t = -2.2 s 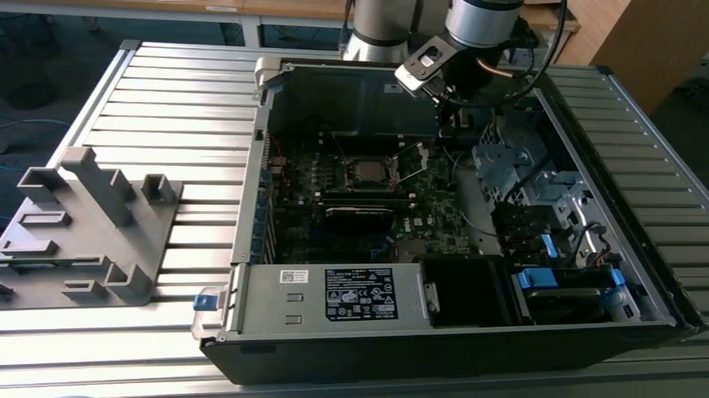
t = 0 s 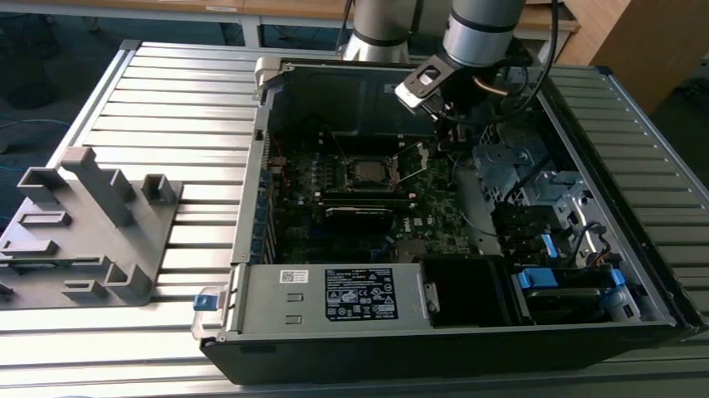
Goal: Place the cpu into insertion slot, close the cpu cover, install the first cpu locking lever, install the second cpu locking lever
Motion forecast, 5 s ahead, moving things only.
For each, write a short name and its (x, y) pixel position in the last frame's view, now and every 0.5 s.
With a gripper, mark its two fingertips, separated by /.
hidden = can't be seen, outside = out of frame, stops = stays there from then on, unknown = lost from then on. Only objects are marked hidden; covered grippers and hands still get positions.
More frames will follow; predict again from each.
metal cpu cover: (411, 163) (411, 163) (411, 163) (411, 163) (411, 162) (409, 161) (406, 159) (402, 156) (397, 155) stops
gripper: (439, 157)/(439, 156) (439, 157)/(439, 157) (439, 157)/(439, 157) (439, 158)/(439, 157) (437, 158)/(437, 157) (434, 158)/(434, 157) (427, 158)/(427, 158) (418, 158)/(418, 158) (412, 158)/(412, 158) (405, 158)/(405, 158) (400, 159)/(400, 158)

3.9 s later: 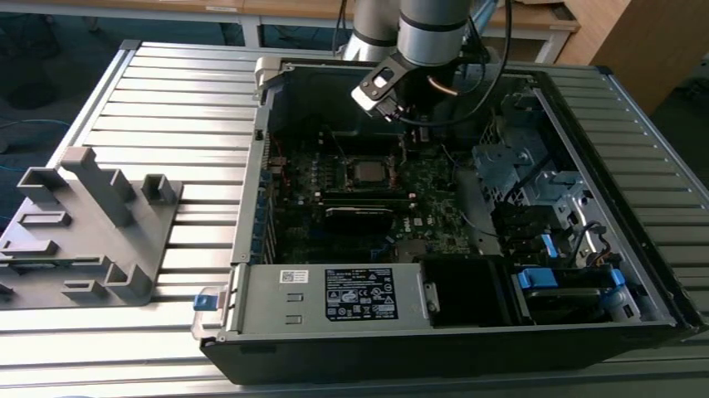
metal cpu cover: (398, 155) (395, 154) (392, 154) (390, 154) (389, 154) (388, 154) (388, 154) (382, 155) (378, 158) (374, 161) (373, 164)
gripper: (412, 158)/(412, 158) (407, 158)/(407, 158) (400, 159)/(400, 158) (400, 159)/(400, 158) (397, 159)/(397, 159) (392, 160)/(392, 160) (392, 160)/(392, 160) (386, 161)/(386, 161) (380, 163)/(380, 163) (377, 166)/(377, 165) (375, 167)/(375, 167)

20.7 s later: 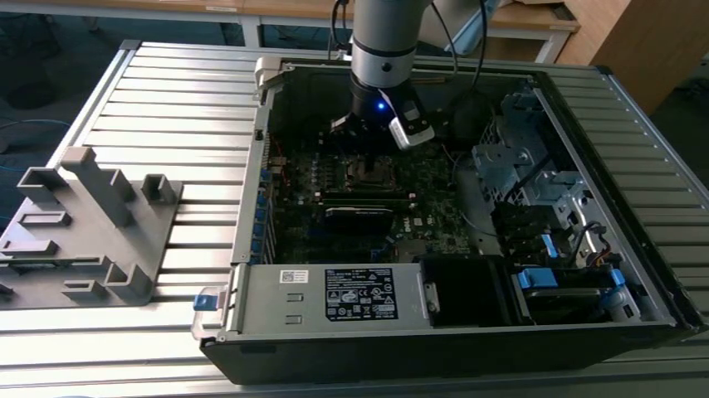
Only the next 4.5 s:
gripper: (372, 170)/(372, 170) (372, 169)/(372, 169) (372, 169)/(372, 169) (372, 169)/(372, 169) (368, 169)/(368, 169) (363, 169)/(363, 169) (362, 169)/(362, 169) (360, 170)/(359, 170) stops

